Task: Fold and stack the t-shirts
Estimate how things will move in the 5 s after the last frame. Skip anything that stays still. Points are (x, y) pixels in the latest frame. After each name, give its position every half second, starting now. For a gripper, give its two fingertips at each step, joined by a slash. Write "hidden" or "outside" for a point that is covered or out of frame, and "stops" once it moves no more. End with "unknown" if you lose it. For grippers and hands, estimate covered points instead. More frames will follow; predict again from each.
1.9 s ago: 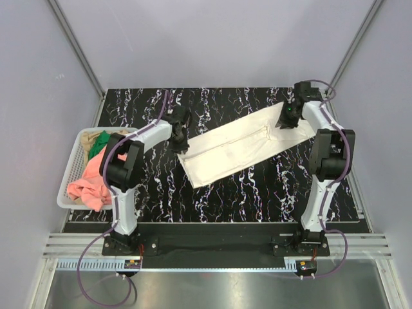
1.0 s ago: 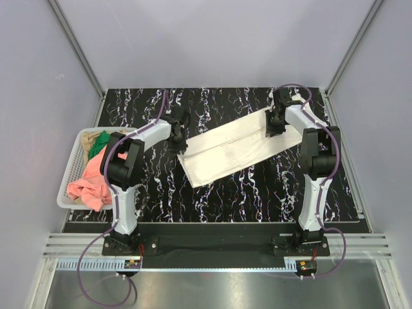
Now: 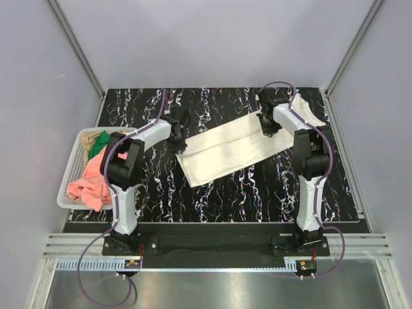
cream t-shirt: (247, 142) (245, 142) (238, 147) (236, 149) (235, 149) (237, 148) (241, 146) (235, 151) (230, 158) (229, 162) (229, 165)
robot's left gripper: (178, 153)/(180, 152) (177, 153)/(180, 153) (170, 164)/(173, 163) (170, 159)/(178, 158) (177, 144)/(187, 144) (177, 149)/(187, 149) (178, 154)/(189, 156) (180, 165)/(180, 165) (171, 191)/(171, 191) (172, 196)/(172, 196) (178, 201)/(178, 201)
robot's right gripper: (271, 136)/(271, 136) (274, 140)/(274, 139) (265, 134)/(269, 134) (279, 135)/(281, 136) (287, 141)/(292, 145) (296, 138)/(296, 138) (296, 127)/(302, 132) (292, 123)/(300, 131) (280, 130)/(288, 139) (279, 126)/(285, 134) (282, 116)/(283, 117)

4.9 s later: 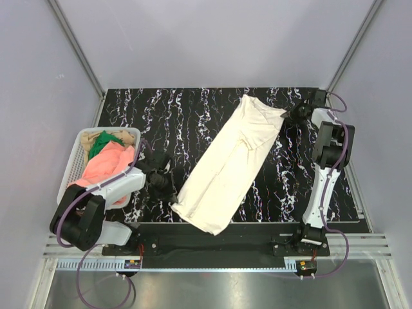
robot's left gripper: (177, 201)/(177, 201) (187, 202)/(188, 201) (183, 203)/(193, 201) (186, 202)/(186, 202) (184, 211)/(184, 211) (186, 215)/(186, 215) (185, 217)/(185, 217) (185, 218)/(185, 218) (188, 218)/(188, 218) (186, 217)/(189, 216) (181, 192)/(191, 192)
robot's right gripper: (282, 117)/(284, 119) (280, 106)/(282, 108) (280, 112)/(285, 118) (253, 106)/(253, 106) (229, 113)/(229, 113) (229, 116)/(229, 116) (228, 109)/(228, 109) (228, 107)/(228, 107) (230, 105)/(230, 105) (230, 103)/(230, 103) (248, 96)/(260, 106)

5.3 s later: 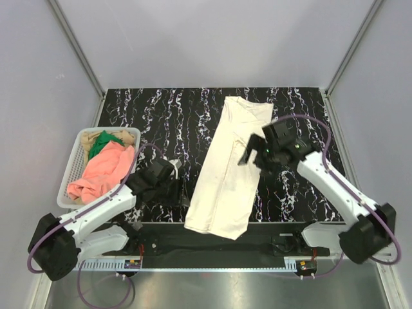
cream t-shirt: (230, 169) (230, 169) (230, 169) (234, 164) (237, 157) stops
robot's left gripper: (180, 205)/(189, 204) (182, 213)/(192, 212) (182, 202)/(192, 201) (178, 195)/(188, 194) (187, 190)/(197, 190) (210, 200)/(211, 200) (213, 208)/(213, 208) (212, 208)/(212, 208) (211, 208)/(211, 208) (211, 204)/(213, 205) (208, 214)/(210, 214)
robot's right gripper: (240, 163)/(259, 172) (252, 205)/(269, 215) (253, 160)/(254, 161) (256, 149)/(256, 149) (256, 139)/(262, 141) (253, 188)/(253, 188) (259, 210)/(259, 210) (262, 214)/(262, 214) (263, 213)/(263, 213) (258, 205)/(258, 205) (260, 217)/(260, 217)

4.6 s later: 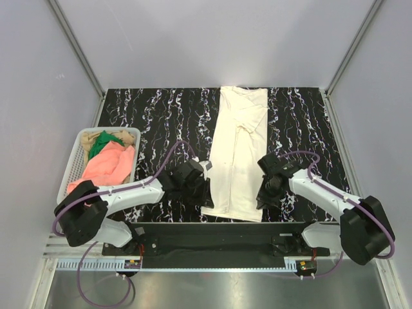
cream t-shirt: (238, 154) (238, 154) (238, 154) (238, 154) (238, 154) (238, 154) (238, 154) (238, 154) (239, 149) (239, 137) (241, 129)
robot's left gripper: (212, 206)/(214, 206) (207, 216)/(209, 216) (207, 202)/(214, 204) (198, 208)/(207, 208) (198, 210)/(205, 211) (201, 209)/(206, 209) (204, 209)/(204, 209) (204, 209)/(204, 209) (209, 196)/(209, 196) (220, 151)/(220, 151) (219, 125)/(219, 125)
robot's right gripper: (258, 208)/(258, 208) (260, 217)/(260, 217) (255, 210)/(260, 213) (258, 217)/(263, 220) (257, 214)/(263, 218) (258, 215)/(263, 218) (258, 219)/(262, 221) (260, 219)/(260, 219) (256, 201)/(256, 201) (265, 161)/(265, 161) (271, 137)/(271, 137)

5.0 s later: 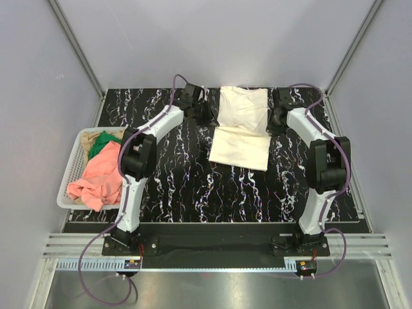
cream t-shirt: (241, 129) (241, 127) (241, 126) (241, 126) (241, 126) (241, 126) (241, 126) (241, 126) (243, 127) (244, 135) (239, 147)
robot's left gripper: (218, 125)/(218, 125) (214, 125)/(214, 125) (212, 121)/(216, 119) (211, 121)/(215, 120) (214, 128)/(218, 126) (207, 137)/(213, 135) (209, 156)/(215, 154) (212, 156)/(216, 155) (215, 156)/(215, 156) (211, 161)/(211, 161) (207, 183)/(207, 183)
robot's right gripper: (271, 135)/(271, 135) (267, 129)/(267, 129) (267, 115)/(271, 116) (263, 126)/(268, 127) (263, 136)/(268, 138) (265, 145)/(271, 148) (265, 159)/(270, 161) (266, 157)/(268, 157) (267, 162)/(267, 162) (268, 169)/(268, 169) (265, 187)/(265, 187)

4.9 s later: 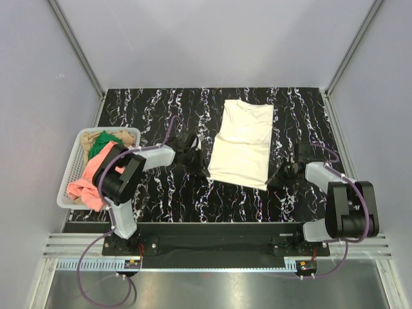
cream t-shirt: (243, 145) (230, 154) (223, 160) (223, 160) (223, 160) (223, 160) (224, 159) stops
robot's left gripper: (209, 175)/(209, 175) (199, 200)/(199, 200) (190, 180)/(196, 178) (190, 166)/(197, 165) (192, 161)/(197, 160) (196, 160)/(196, 160) (198, 159)/(198, 159) (199, 159)/(199, 158) (194, 156)/(201, 154) (189, 175)/(199, 175) (190, 197)/(201, 195)
robot's right gripper: (267, 183)/(267, 183) (255, 194)/(255, 194) (248, 165)/(253, 167) (247, 159)/(252, 159) (246, 157)/(250, 157) (247, 156)/(248, 156) (249, 155)/(249, 155) (252, 155)/(254, 155) (257, 156)/(258, 157) (257, 174)/(266, 180) (251, 197)/(260, 204)

